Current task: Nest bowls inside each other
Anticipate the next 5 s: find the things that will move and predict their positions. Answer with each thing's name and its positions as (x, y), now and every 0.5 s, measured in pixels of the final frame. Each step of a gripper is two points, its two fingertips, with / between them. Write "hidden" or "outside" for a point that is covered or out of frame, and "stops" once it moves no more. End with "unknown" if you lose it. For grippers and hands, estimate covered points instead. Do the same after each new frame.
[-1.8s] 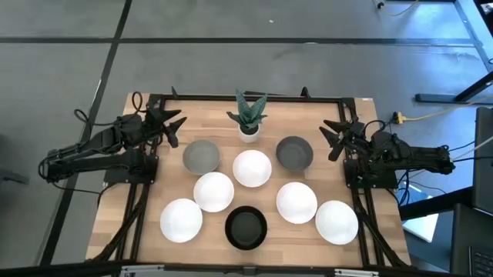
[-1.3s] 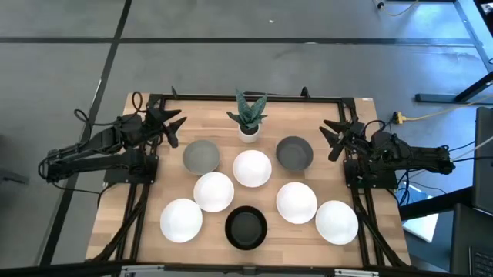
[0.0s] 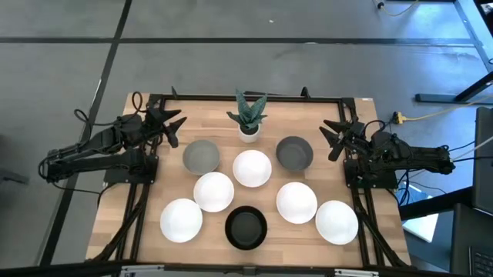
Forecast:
robot's right gripper: (319, 128)/(323, 121) (319, 127)/(323, 121) (319, 127)/(323, 121) (319, 127)/(323, 121) (318, 130)/(321, 124) (309, 131)/(313, 124) (312, 132)/(318, 127) (309, 139)/(316, 135) (310, 147)/(317, 143) (308, 151)/(314, 148) (308, 150)/(309, 150)

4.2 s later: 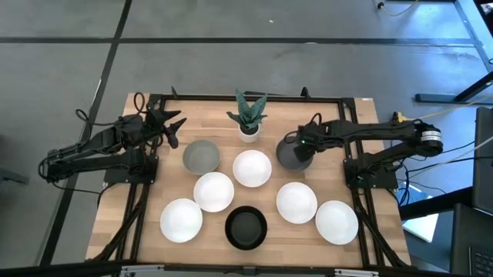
dark gray bowl: (294, 153) (294, 153) (294, 156) (286, 145) (277, 169) (264, 195) (252, 220) (247, 229) stops
robot's right gripper: (307, 148)/(314, 145) (305, 151)/(311, 149) (307, 149)/(307, 149) (298, 136)/(298, 136) (287, 156)/(287, 156) (263, 191)/(263, 191) (258, 209)/(258, 209) (254, 211)/(254, 211) (251, 210)/(254, 204) (242, 191)/(244, 183) (249, 187)/(250, 179)

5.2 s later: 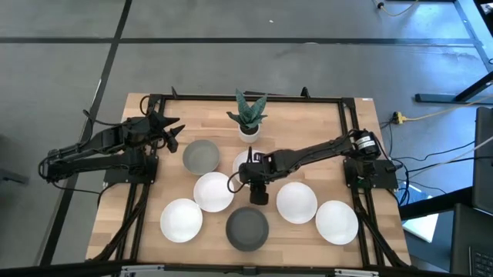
white bowl: (252, 168) (252, 168) (252, 168) (253, 168) (252, 178) (249, 195) (247, 213) (248, 222) (254, 218) (258, 198) (257, 187)
robot's right gripper: (252, 187)/(252, 179) (253, 191)/(253, 183) (253, 192)/(254, 185) (253, 190)/(253, 189) (253, 182)/(253, 182) (247, 199)/(247, 199) (244, 232)/(244, 232) (244, 246)/(244, 246) (249, 240)/(249, 240) (252, 216)/(252, 216) (251, 207)/(251, 206)

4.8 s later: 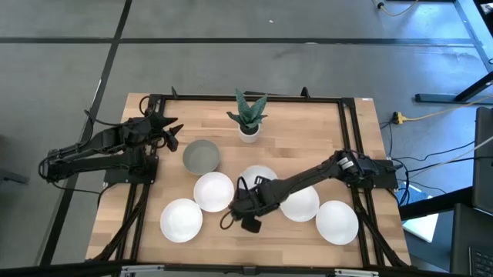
robot's right gripper: (252, 206)/(252, 206) (250, 209)/(252, 204) (258, 193)/(262, 184) (280, 179)/(286, 170) (296, 182)/(302, 176) (306, 191)/(312, 186) (308, 196)/(314, 191) (310, 196)/(312, 195) (307, 194)/(310, 191) (303, 191)/(310, 186) (303, 180)/(310, 175)

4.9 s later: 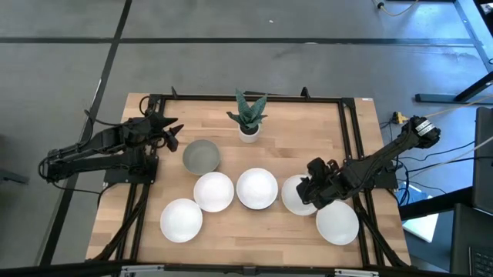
white bowl: (302, 195) (302, 195) (302, 195) (302, 195) (301, 196) (302, 201) (295, 182) (276, 174) (263, 181) (261, 190) (263, 191)
white bowl: (337, 222) (337, 222) (337, 222) (337, 222) (338, 224) (346, 246) stops
robot's right gripper: (301, 180)/(309, 174) (313, 190)/(320, 184) (316, 195)/(323, 189) (316, 199)/(324, 193) (318, 197)/(320, 196) (316, 192)/(317, 192) (310, 172)/(310, 172) (287, 157)/(287, 157) (269, 170)/(269, 170) (274, 176)/(274, 176) (273, 177)/(275, 175)

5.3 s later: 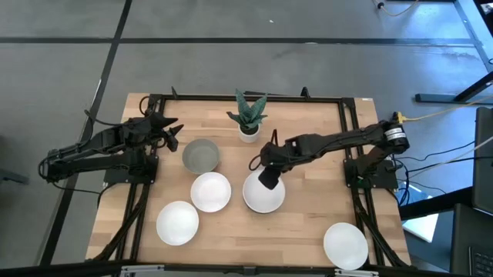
white bowl: (346, 246) (346, 246) (346, 246) (346, 246) (346, 246) (346, 246) (346, 246) (345, 246) (337, 246) (324, 239) (308, 230)
robot's right gripper: (267, 173)/(271, 168) (282, 166)/(286, 159) (309, 200)/(310, 193) (334, 227)/(332, 221) (336, 239)/(335, 232) (339, 235)/(338, 229) (338, 229)/(336, 222) (336, 228)/(335, 222) (336, 225)/(336, 225) (321, 219)/(321, 219) (312, 207)/(312, 207)

